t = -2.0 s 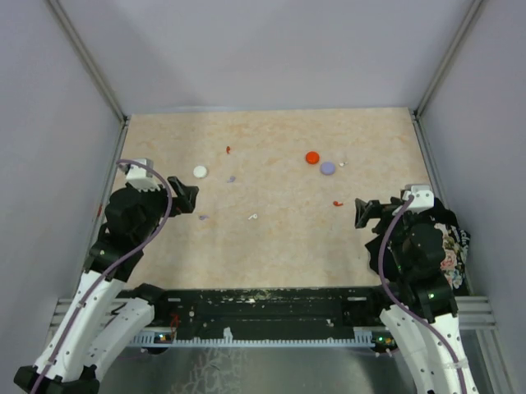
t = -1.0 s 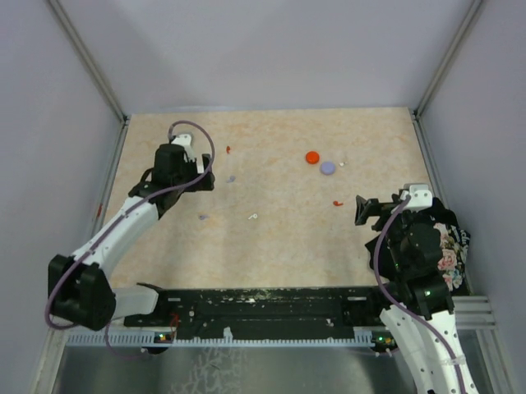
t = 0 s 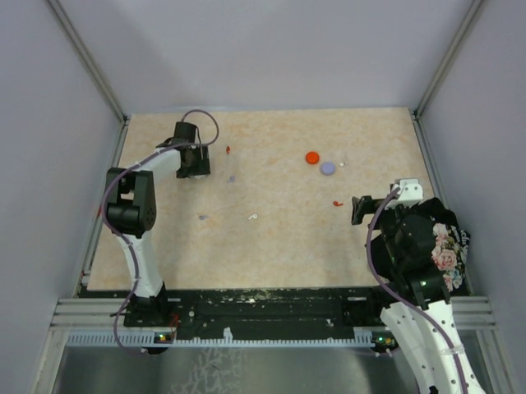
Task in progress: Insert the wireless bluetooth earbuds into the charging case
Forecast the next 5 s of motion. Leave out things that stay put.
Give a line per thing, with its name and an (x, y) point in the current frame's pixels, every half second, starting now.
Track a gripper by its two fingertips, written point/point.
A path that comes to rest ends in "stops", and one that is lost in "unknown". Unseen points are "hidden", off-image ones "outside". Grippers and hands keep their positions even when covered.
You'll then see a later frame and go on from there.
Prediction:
white round charging case: (200, 172) hidden hidden hidden hidden hidden hidden (272, 200) (275, 199) stops
robot's left gripper: (190, 176)/(207, 174) (193, 176)/(205, 175) (208, 189)/(220, 193) (234, 192)/(243, 201) (259, 198)/(265, 212) (266, 201)/(271, 216) (268, 201)/(272, 216) (265, 197)/(275, 223) (270, 192)/(279, 211) (270, 191)/(278, 202) (275, 198)/(276, 198)
robot's right gripper: (354, 197)/(387, 194) (350, 198)/(383, 194) (335, 204)/(365, 198) (310, 202)/(333, 198) (285, 186)/(300, 184) (270, 198)/(281, 196) (268, 204)/(271, 203) (271, 196)/(275, 197) (273, 194)/(277, 197) stops

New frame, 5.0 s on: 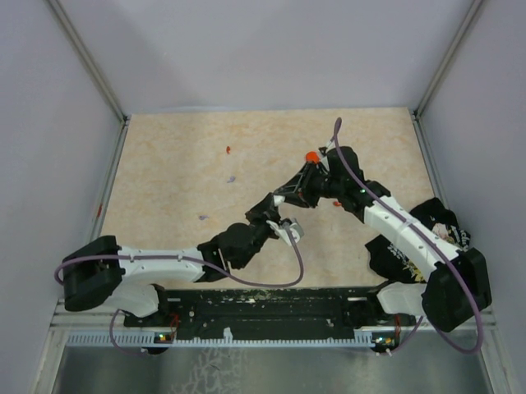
white round charging case: (279, 199) (264, 198) (254, 195) (263, 196) (265, 198) (262, 196) (268, 196) (271, 205) stops
robot's left gripper: (275, 198)/(276, 199) (260, 199)/(264, 203) (254, 196)/(257, 200) (265, 199)/(266, 203) (268, 200)/(268, 205) (266, 198)/(267, 207) (262, 198)/(265, 213) (268, 202)/(268, 212) stops
robot's right gripper: (276, 193)/(279, 197) (280, 179)/(293, 186) (280, 194)/(288, 179) (272, 204)/(274, 184) (270, 203)/(269, 195) (268, 197)/(267, 194) (275, 197)/(275, 194) (277, 207)/(277, 204) stops

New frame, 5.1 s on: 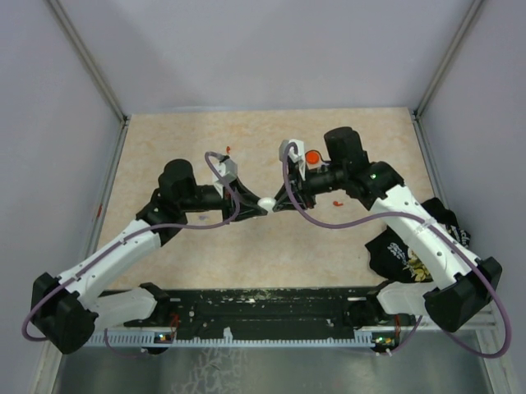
white round charging case: (267, 204) (259, 203) (251, 202) (221, 189) (205, 185) (203, 185) (204, 185) (205, 185) (206, 185) (209, 186) (211, 186)
robot's left gripper: (267, 206)/(267, 211) (260, 213)/(260, 219) (248, 206)/(250, 211) (219, 194)/(223, 197) (204, 190)/(208, 192) (203, 189)/(208, 191) (204, 189)/(208, 191) (205, 189)/(209, 190) stops
robot's right gripper: (273, 206)/(273, 202) (267, 196)/(269, 186) (268, 194)/(276, 175) (267, 204)/(280, 193) (256, 217)/(269, 206) (244, 212)/(260, 200) (250, 218)/(265, 205) (257, 221)/(270, 210) (247, 216)/(255, 208) (250, 219)/(255, 214) (253, 216)/(254, 214)

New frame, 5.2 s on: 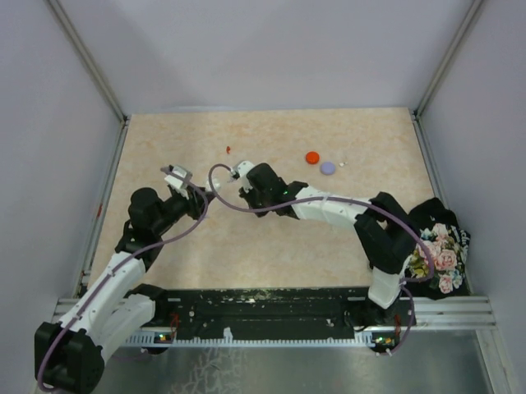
white round charging case: (212, 186) (217, 180) (222, 174) (226, 168) stops
robot's left gripper: (211, 190)/(215, 192) (222, 185)/(225, 189) (227, 173)/(229, 178) (229, 172)/(231, 177) (229, 171)/(232, 177) (229, 169)/(231, 175) (228, 170)/(231, 175) (228, 170)/(231, 174) (227, 166)/(230, 170) (228, 164)/(232, 168) (227, 169)/(231, 173)
robot's right gripper: (252, 208)/(254, 206) (247, 170)/(249, 168) (239, 160)/(242, 157) (228, 162)/(231, 159) (223, 166)/(225, 163) (223, 166)/(225, 163) (224, 169)/(226, 166) (225, 169)/(227, 166) (227, 167)/(230, 164) (228, 167)/(236, 161) (233, 173)/(248, 161)

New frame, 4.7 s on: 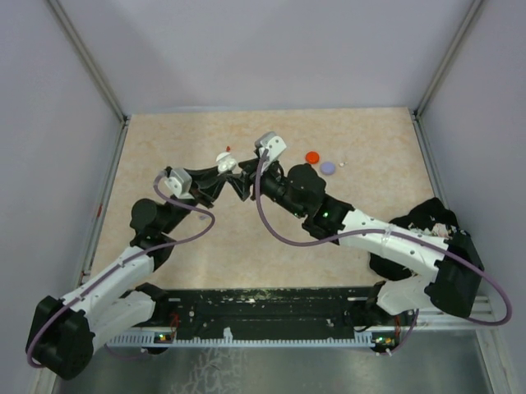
white round charging case: (226, 163) (230, 168) (236, 171) (238, 171) (235, 174) (233, 179) (232, 183) (233, 185) (235, 188) stops
white earbud: (228, 167) (231, 170) hidden hidden (235, 178) (234, 181) (234, 185) (235, 188) (236, 190) stops
robot's left gripper: (227, 166)/(230, 170) (230, 172)/(234, 176) (238, 176)/(241, 180) (239, 175)/(242, 180) (236, 177)/(239, 180) (232, 185)/(235, 188) (230, 188)/(234, 191) (231, 190)/(235, 193) (234, 193)/(237, 196) stops
robot's right gripper: (226, 174)/(238, 163) (235, 171)/(250, 158) (229, 187)/(242, 173) (226, 191)/(236, 177) (247, 175)/(261, 163) (300, 158)/(318, 153) (332, 161)/(347, 157) (329, 159)/(342, 156) (334, 166)/(346, 163) (338, 168)/(347, 166) (341, 167)/(348, 165)

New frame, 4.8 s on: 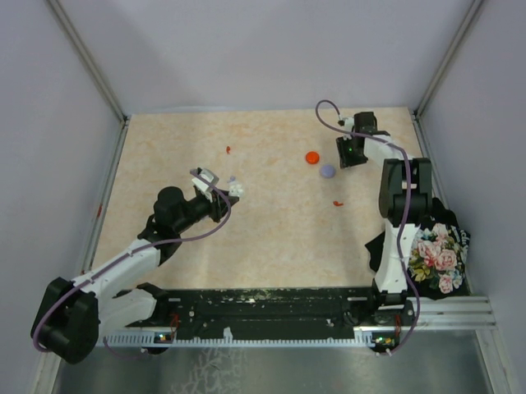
white round charging case: (236, 189) (236, 189) (236, 189) (236, 182) (236, 175) (237, 169) stops
white earbud: (238, 191) (238, 192) (238, 192) (237, 185) (237, 178) (237, 173) stops
white earbud: hidden hidden (344, 166) hidden hidden hidden (256, 157) (249, 160) (241, 164) (237, 166) (237, 166)
robot's left gripper: (235, 195)/(238, 198) (235, 195)/(238, 198) (235, 195)/(239, 198) (235, 188)/(239, 192) (236, 180)/(239, 183) (236, 174)/(240, 178) stops
robot's right gripper: (341, 168)/(349, 166) (339, 165)/(346, 163) (339, 164)/(343, 163) (334, 167)/(337, 166) (317, 146)/(321, 144) (288, 145)/(292, 143) (257, 155)/(261, 152) (247, 159)/(250, 155) (239, 161)/(242, 158) stops

